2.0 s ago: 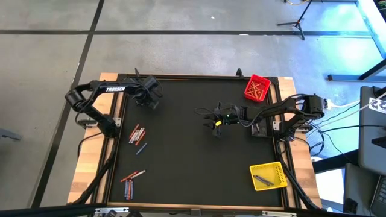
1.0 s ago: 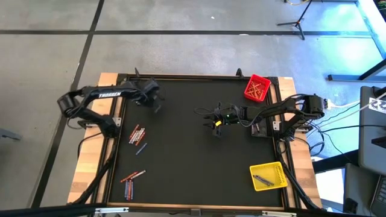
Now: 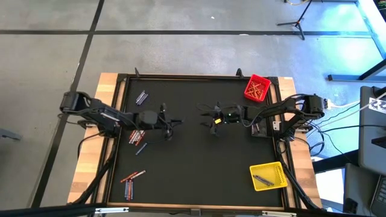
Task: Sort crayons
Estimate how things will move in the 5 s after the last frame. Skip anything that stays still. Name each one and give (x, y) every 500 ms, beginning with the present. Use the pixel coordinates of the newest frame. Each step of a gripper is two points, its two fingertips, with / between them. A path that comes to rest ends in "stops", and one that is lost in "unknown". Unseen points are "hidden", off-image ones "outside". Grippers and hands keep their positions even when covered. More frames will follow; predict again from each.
blue crayon: (183, 121) (184, 122) (185, 124) (186, 125) (195, 119) (218, 108) hidden (248, 135) (258, 170) (261, 176) (262, 177)
left gripper: (183, 120)/(183, 122) (184, 122)/(184, 124) (185, 123)/(185, 125) (186, 125)/(186, 127) (185, 124)/(183, 131) (184, 124)/(179, 132) (184, 123)/(179, 130) (185, 124)/(180, 131) (185, 127)/(182, 134) (184, 126)/(182, 132) (179, 123)/(176, 129)
right gripper: (200, 115)/(200, 124) (195, 118)/(195, 125) (191, 121)/(190, 126) (186, 124)/(186, 127) (194, 118)/(194, 120) (223, 108)/(223, 110) (245, 112)/(245, 113) (248, 133)/(247, 135) (258, 168)/(257, 170) (247, 156)/(244, 160) (225, 135)/(223, 141)

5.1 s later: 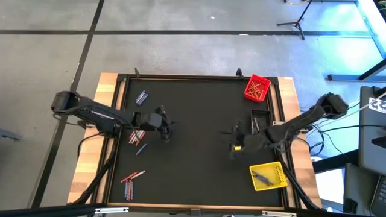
blue crayon: (143, 99) (143, 99) hidden (143, 99) (143, 99) (142, 99) (141, 100) (141, 100) (152, 101) (170, 103) (183, 119)
left gripper: (177, 122)/(174, 128) (156, 123)/(155, 128) (147, 102)/(150, 107) (140, 99)/(145, 103) (140, 99)/(144, 103) (139, 98)/(144, 102) (140, 99)/(143, 101) (141, 99)/(143, 101) (152, 100)/(154, 102) (171, 102)/(171, 103) (183, 118)/(184, 120)
right gripper: (220, 131)/(218, 137) (213, 126)/(211, 134) (212, 127)/(210, 136) (211, 127)/(210, 136) stops

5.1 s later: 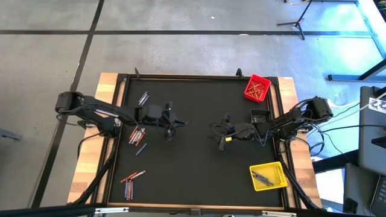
blue crayon: (186, 124) (195, 128) (197, 131) (201, 131) (204, 130) (230, 146) (247, 158) hidden (262, 174) stops
left gripper: (186, 122)/(186, 124) (195, 127)/(195, 129) (197, 130)/(197, 132) (197, 130)/(196, 134) (197, 129)/(195, 135) (195, 128)/(193, 135) (195, 127)/(193, 134) (195, 125)/(194, 133) (195, 125)/(194, 133) (195, 125)/(193, 132) (190, 119)/(188, 127)
right gripper: (209, 125)/(207, 136) (207, 127)/(206, 137) (200, 127)/(204, 139) (202, 128)/(204, 135) (204, 129)/(204, 131) (229, 143)/(230, 145) (249, 159)/(250, 160) (259, 170)/(260, 172) (261, 171)/(260, 175) (250, 151)/(248, 157) (236, 130)/(233, 137)

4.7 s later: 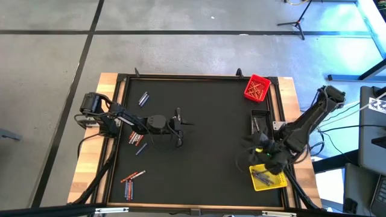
blue crayon: (145, 101) (145, 101) hidden (145, 101) (145, 101) (145, 102) (149, 103) (169, 109) (188, 116) (201, 121) (202, 125)
left gripper: (194, 124)/(192, 131) (188, 116)/(185, 124) (162, 115)/(162, 121) (145, 102)/(150, 107) (145, 102)/(148, 105) (144, 101)/(147, 103) (148, 101)/(149, 103) (168, 108)/(169, 110) (188, 114)/(188, 117) (201, 120)/(201, 122) (203, 123)/(203, 126)
right gripper: (242, 139)/(240, 145) (231, 125)/(229, 132) (218, 114)/(216, 121) (213, 118)/(212, 125) (213, 118)/(212, 125) (213, 118)/(212, 125) (213, 118)/(211, 125) (211, 118)/(210, 126) (210, 119)/(209, 127) (208, 120)/(207, 128) (204, 124)/(203, 128)

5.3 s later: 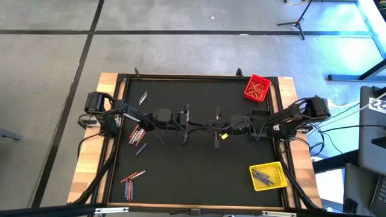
blue crayon: (203, 127) (214, 127) (233, 147) (252, 167) (259, 175) stops
left gripper: (205, 125)/(205, 128) (200, 122)/(200, 128) (200, 122)/(199, 128) (200, 121)/(199, 127) (195, 120)/(194, 126) (187, 117)/(186, 123) (178, 115)/(179, 121) (158, 107)/(161, 112) (145, 99)/(149, 103) (142, 97)/(146, 101) (141, 96)/(145, 100)
right gripper: (201, 126)/(201, 128) (214, 126)/(214, 128) (233, 146)/(233, 148) (252, 165)/(252, 168) (251, 162)/(251, 166) (237, 144)/(237, 149) (224, 126)/(223, 133) (219, 121)/(218, 127) (219, 123)/(219, 130) stops

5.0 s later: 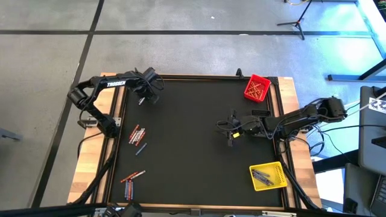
gray crayon: (143, 98) (143, 99) (143, 99) (151, 100) (171, 100) (188, 107) (200, 122) (203, 124) (205, 122) (223, 119) hidden
left gripper: (141, 96)/(145, 100) (142, 97)/(145, 100) (142, 97)/(144, 100) (151, 98)/(152, 100) (171, 99)/(172, 101) (188, 106)/(188, 108) (200, 121)/(200, 123) (201, 123)/(201, 128) (201, 122)/(200, 129) (198, 118)/(197, 125) (198, 118)/(195, 125)
right gripper: (217, 124)/(217, 131) (217, 124)/(217, 131) (217, 124)/(217, 131) (216, 124)/(217, 131) (214, 124)/(216, 133) (209, 123)/(211, 133) (201, 121)/(200, 131) (202, 121)/(201, 127) (205, 121)/(205, 123) (234, 119)/(234, 122) (250, 122)/(250, 125)

